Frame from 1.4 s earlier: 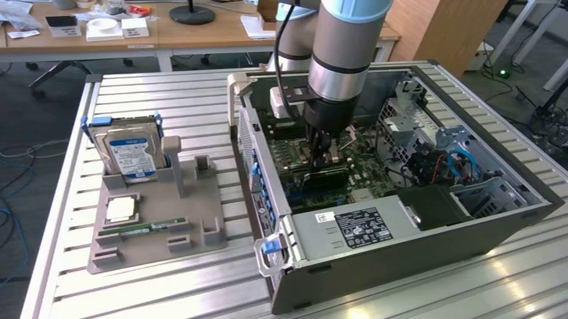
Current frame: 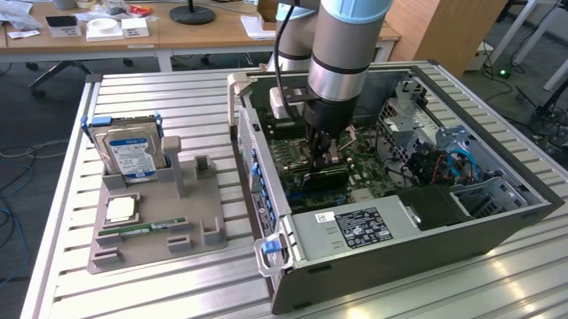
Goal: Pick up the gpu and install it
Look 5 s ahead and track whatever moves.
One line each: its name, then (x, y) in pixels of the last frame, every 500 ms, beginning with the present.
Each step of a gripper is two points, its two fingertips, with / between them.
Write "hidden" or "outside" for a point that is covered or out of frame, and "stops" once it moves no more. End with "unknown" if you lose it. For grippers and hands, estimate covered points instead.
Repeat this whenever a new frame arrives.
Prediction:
gripper: (314, 171)/(314, 171) (314, 171)/(314, 171) (314, 171)/(314, 171) (314, 170)/(314, 171) (314, 168)/(315, 168) (316, 164)/(316, 165) (317, 160)/(317, 160) (318, 154)/(319, 154) (320, 146)/(321, 147) (322, 139)/(323, 140) (324, 134)/(324, 135)

